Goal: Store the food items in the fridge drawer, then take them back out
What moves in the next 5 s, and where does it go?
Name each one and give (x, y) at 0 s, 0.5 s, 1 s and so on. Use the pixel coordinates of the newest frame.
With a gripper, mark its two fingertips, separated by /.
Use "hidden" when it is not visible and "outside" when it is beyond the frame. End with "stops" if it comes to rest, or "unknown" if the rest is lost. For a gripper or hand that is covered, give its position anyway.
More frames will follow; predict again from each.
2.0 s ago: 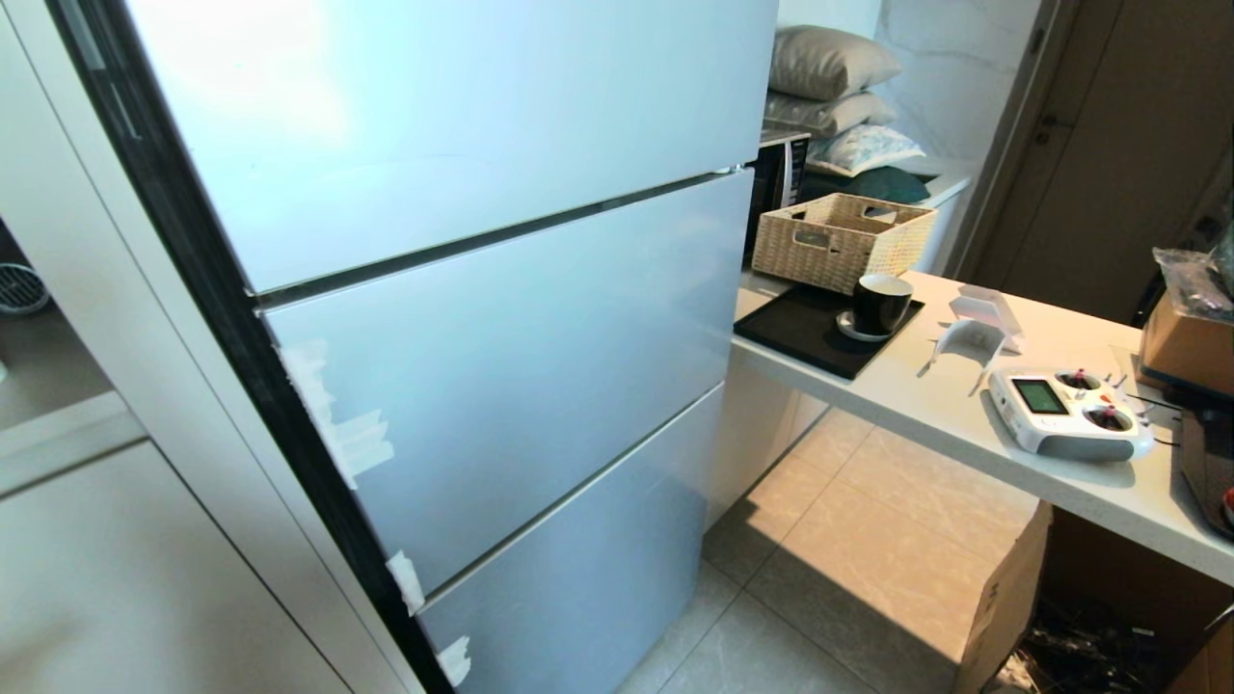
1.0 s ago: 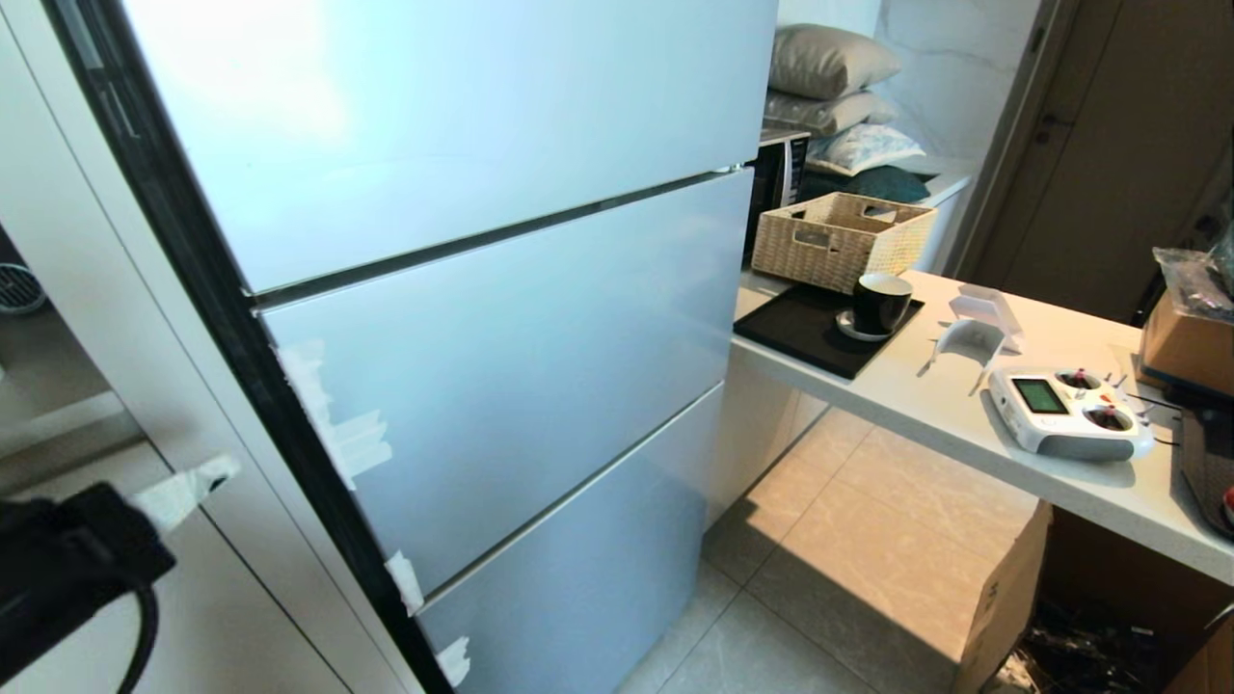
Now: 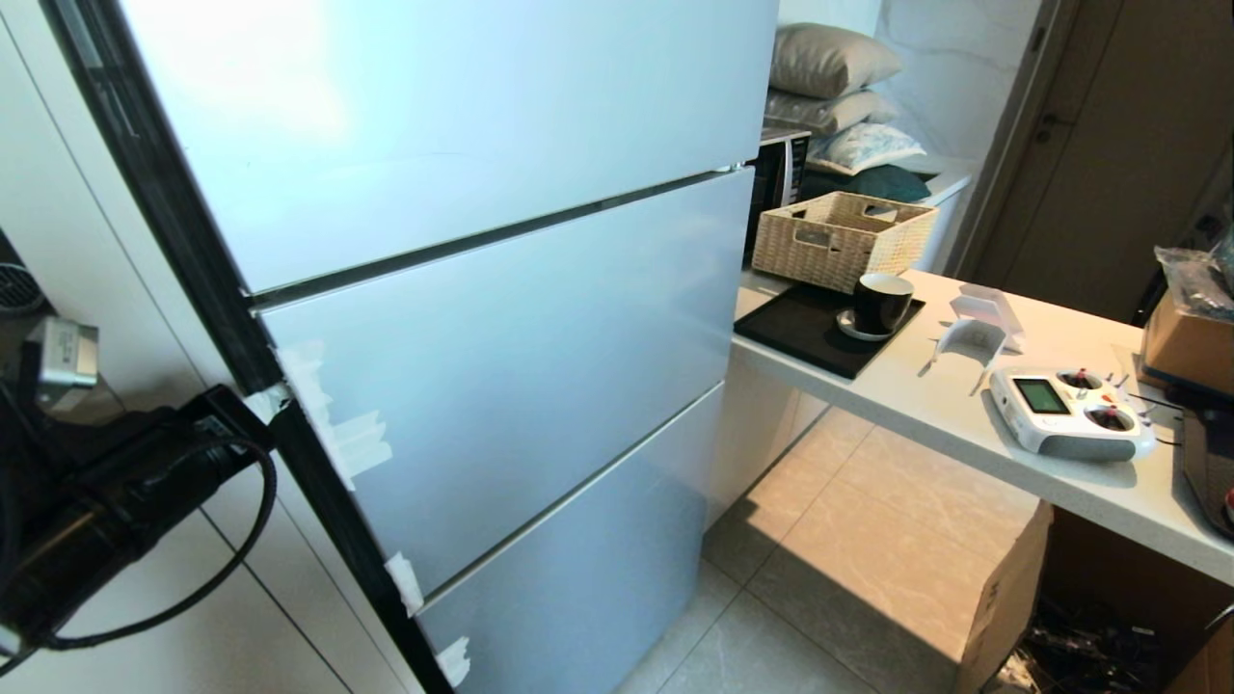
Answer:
silver fridge door with tape: (530, 366) (530, 366) (530, 366) (545, 390) (571, 427) (759, 446) (950, 418) (974, 376) (974, 376) (972, 379) (968, 389)
left gripper: (293, 395)/(285, 387) (306, 411)/(298, 403) (317, 423)/(309, 415) (349, 451)/(342, 443) (414, 502)/(406, 493) (374, 605)/(366, 592) outside outside outside outside outside

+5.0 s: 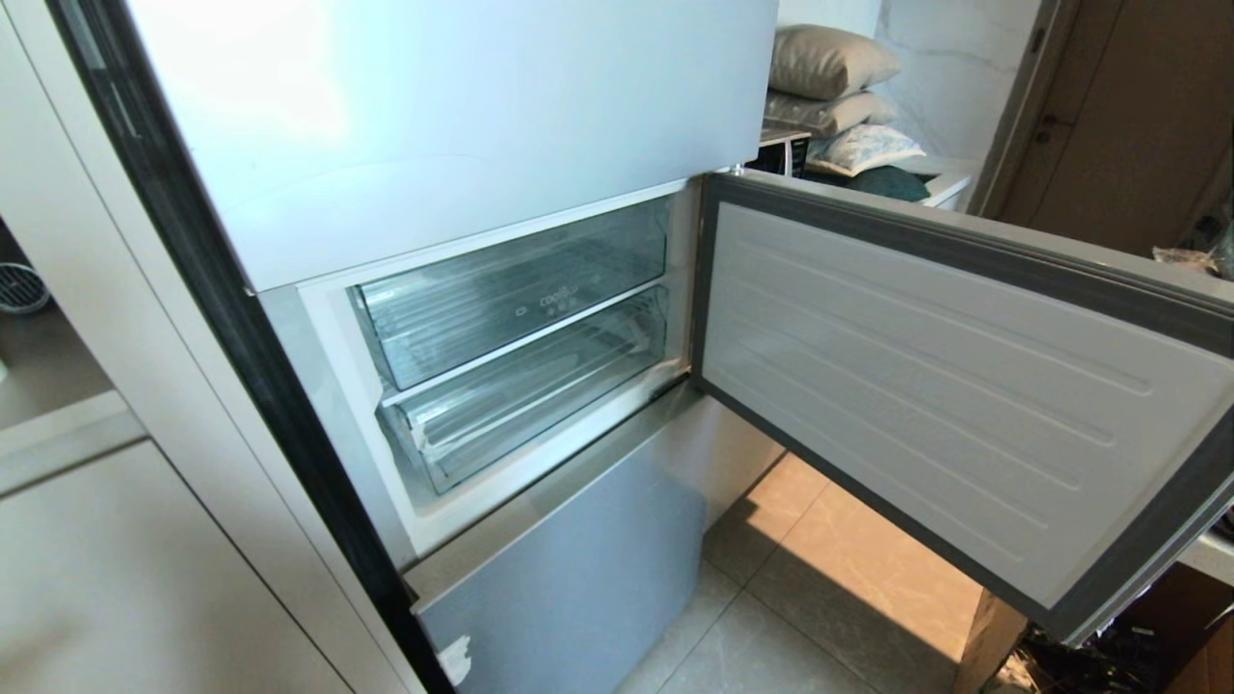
silver fridge door with tape: (968, 389) (968, 393) (1069, 400) (1157, 421) (1213, 507) hidden hidden hidden hidden hidden hidden
clear plastic fridge drawer: (534, 391) (534, 391) (657, 381) (827, 392) (1009, 431) (1080, 455) stops
right gripper: outside outside outside outside outside outside outside (985, 494)/(1005, 490) (951, 471)/(996, 468) (914, 457)/(979, 454) (894, 446)/(970, 441)

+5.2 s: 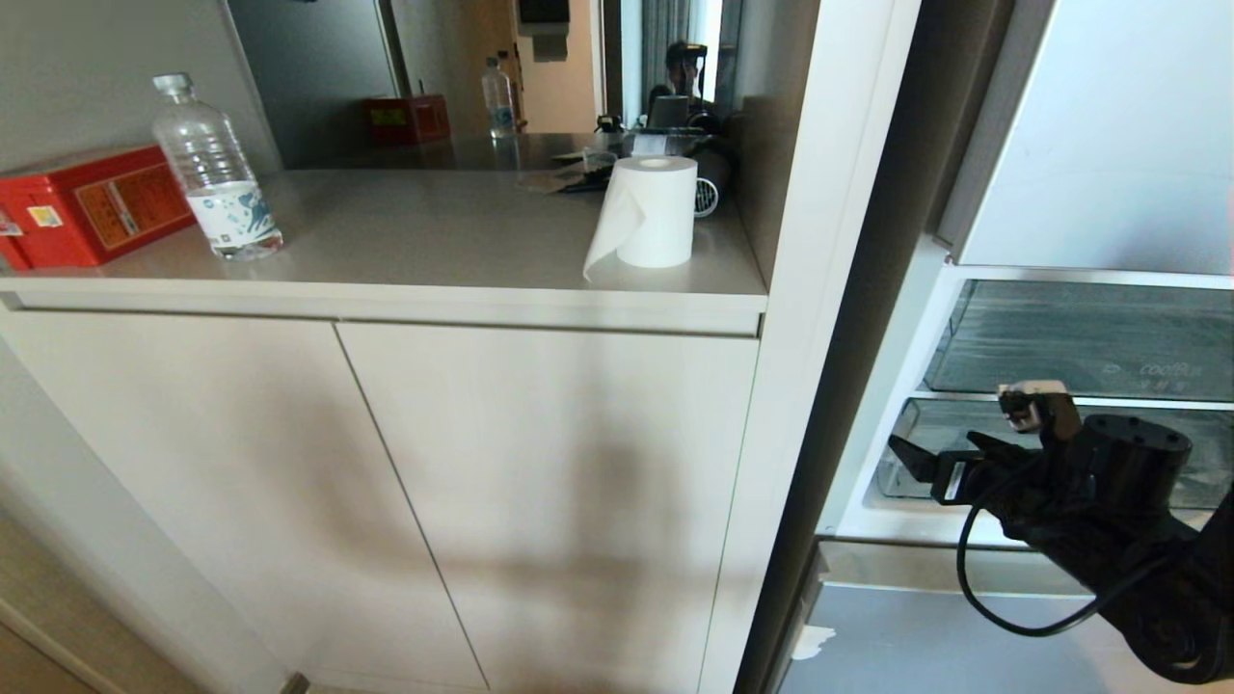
clear plastic fridge drawer: (1080, 455) (1083, 460) (1086, 465) (1090, 471) (1093, 476) (1096, 482) (1099, 486) (1099, 486) (1099, 486) (1102, 493) (1113, 527)
right gripper: (889, 441)/(968, 436) (895, 448)/(955, 444) (902, 455)/(942, 451) (910, 462)/(932, 460) (935, 488)/(976, 483) (959, 513)/(1020, 506) (998, 518)/(1080, 510) (1028, 478)/(1098, 475) (1004, 454)/(1017, 452) (995, 456)/(1000, 454) (1032, 477)/(1037, 475)

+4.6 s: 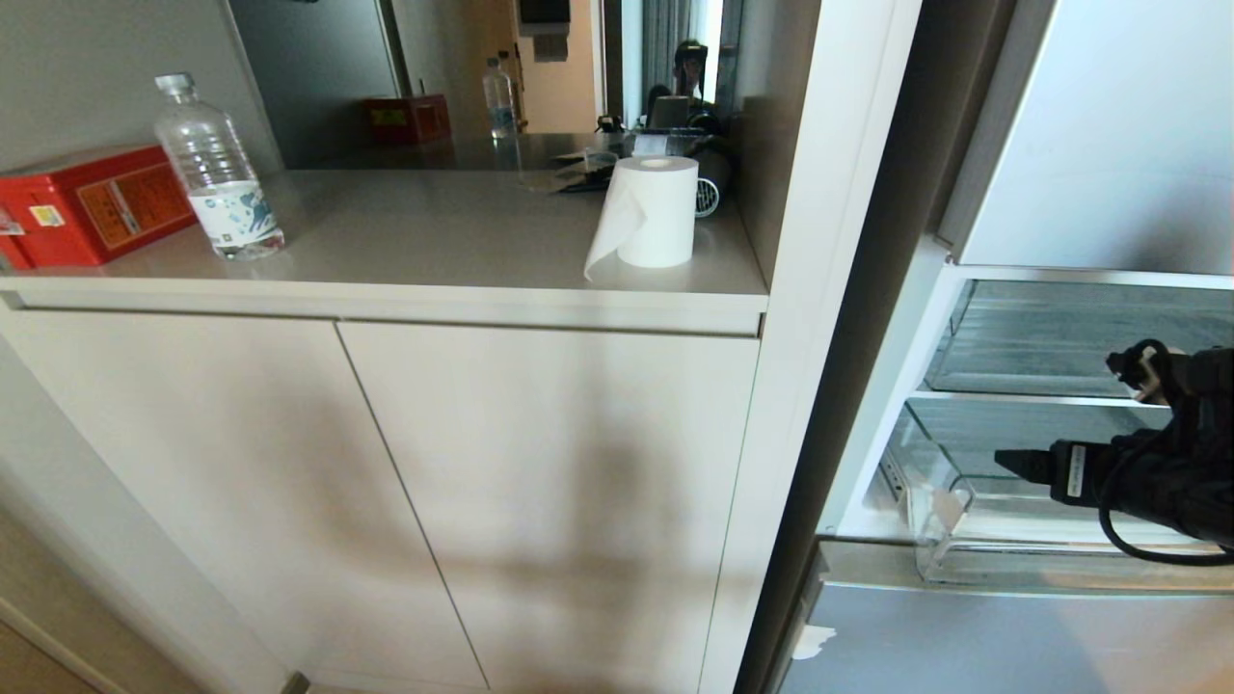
silver fridge door with tape: hidden hidden hidden hidden hidden hidden hidden hidden hidden (1117, 386) (1047, 378)
clear plastic fridge drawer: (1103, 495) (1115, 535) (1122, 559) (1122, 559) (1122, 559) (1122, 559) (1122, 559) (1110, 554) (977, 510) (807, 472) (684, 459)
right gripper: (995, 457)/(1001, 455) (1041, 482)/(1046, 480) (1081, 503)/(1086, 501) (1166, 526)/(1172, 522) outside outside outside outside outside outside outside

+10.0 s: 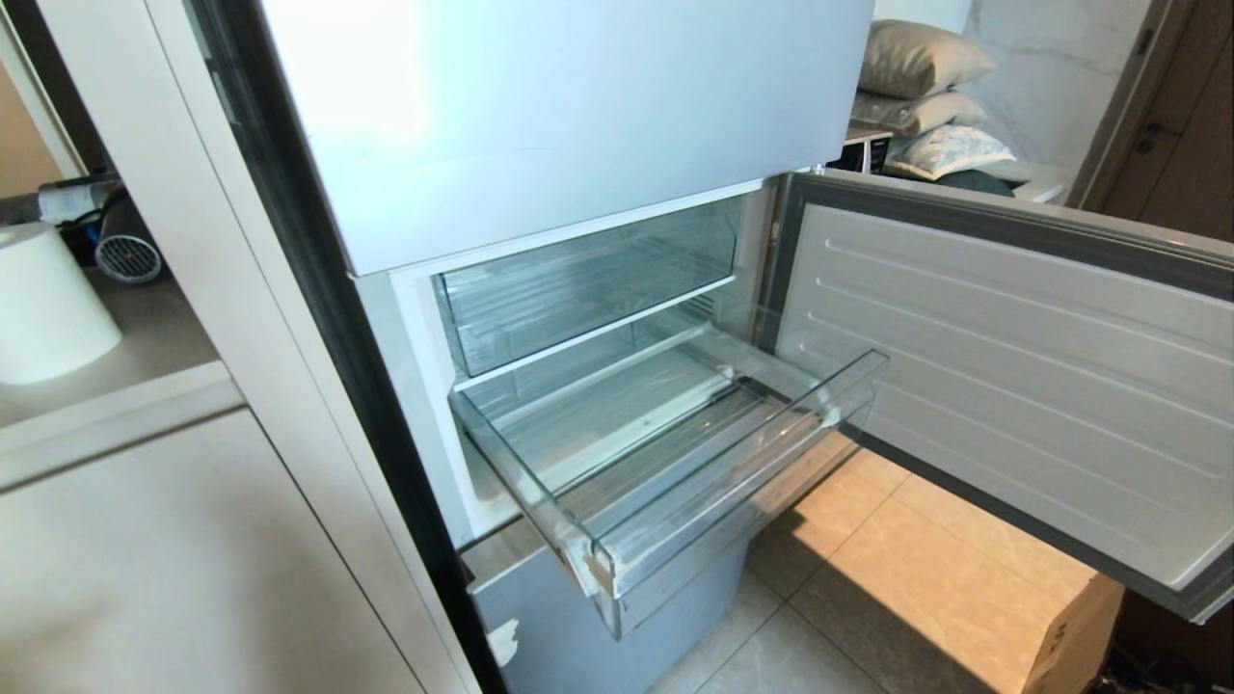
silver fridge door with tape: (1026, 374) (1026, 374) (1026, 374) (1026, 374) (1026, 374) (1026, 374) (1027, 374) (1091, 383) (1172, 397) (1199, 405) (1207, 409)
clear plastic fridge drawer: (659, 459) (659, 459) (659, 459) (659, 459) (659, 459) (660, 459) (663, 457) (766, 460) (939, 491) (1001, 507) (1021, 515)
red plush toy fruit: hidden hidden hidden (1227, 618) (1185, 683) (1221, 690) (1224, 690) (1227, 690) hidden hidden (1230, 559)

